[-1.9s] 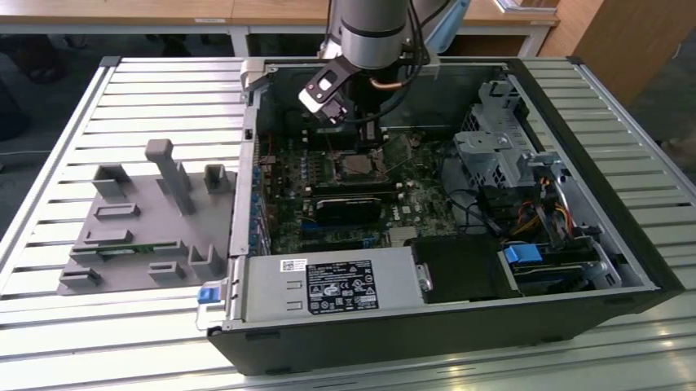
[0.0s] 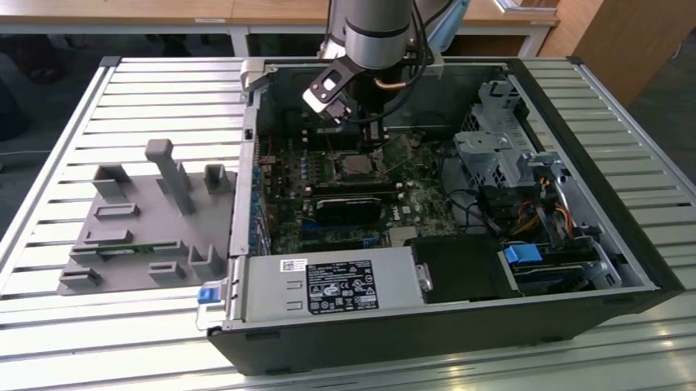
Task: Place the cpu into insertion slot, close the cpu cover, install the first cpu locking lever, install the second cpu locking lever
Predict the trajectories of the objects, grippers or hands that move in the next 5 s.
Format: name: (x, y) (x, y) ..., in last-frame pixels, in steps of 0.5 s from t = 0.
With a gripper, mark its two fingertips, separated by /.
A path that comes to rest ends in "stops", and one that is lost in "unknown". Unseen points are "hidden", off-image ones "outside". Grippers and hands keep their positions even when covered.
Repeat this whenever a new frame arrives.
gripper: (367, 153)/(367, 153) (368, 153)/(368, 153) (370, 153)/(370, 153) (370, 151)/(370, 151) (370, 148)/(370, 147) (371, 142)/(371, 142) (371, 143)/(371, 143) (372, 144)/(372, 144) (381, 144)/(381, 144) (390, 143)/(390, 142) (393, 141)/(393, 140)

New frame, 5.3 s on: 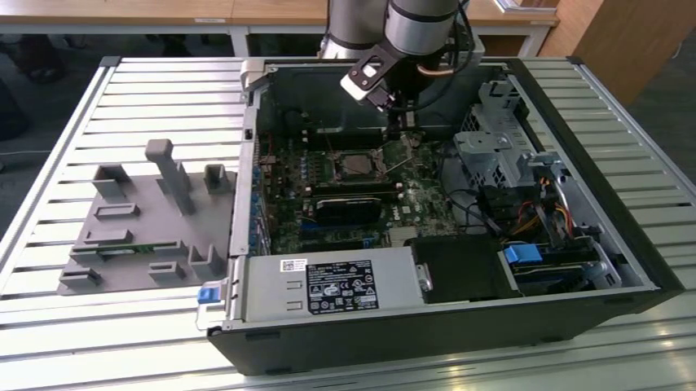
gripper: (393, 141)/(393, 141) (403, 141)/(403, 141) (409, 141)/(409, 141) (413, 141)/(413, 141) (416, 141)/(416, 141) (419, 142)/(419, 141) (421, 142)/(421, 142) (421, 144)/(421, 143) (421, 146)/(421, 145) (420, 147)/(420, 147) (414, 147)/(414, 147)

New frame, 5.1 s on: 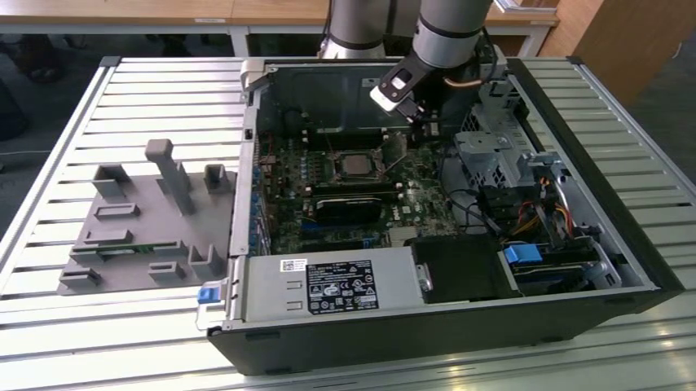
metal CPU socket cover: (395, 151) (391, 150) (388, 149) (384, 149) (381, 148) (376, 149) (372, 150) (369, 151) (366, 153) (363, 156) (361, 157)
gripper: (412, 148)/(412, 147) (405, 148)/(404, 148) (397, 148)/(397, 148) (391, 148)/(391, 148) (386, 148)/(386, 148) (382, 149)/(382, 148) (376, 149)/(376, 149) (373, 151)/(373, 151) (370, 154)/(370, 154) (360, 156)/(360, 156) (358, 157)/(358, 157)

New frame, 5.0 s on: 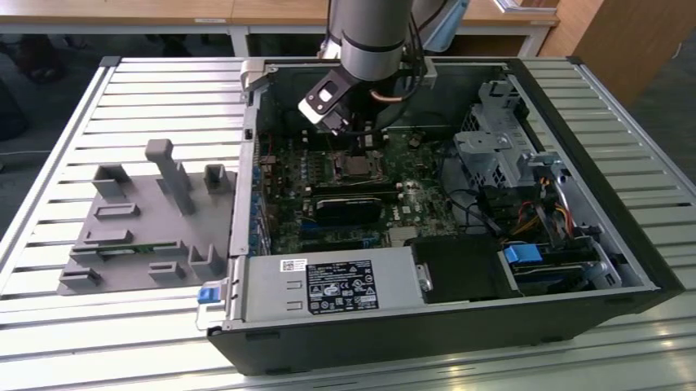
gripper: (358, 157)/(358, 157) (353, 159)/(353, 159) (349, 162)/(348, 161) stops

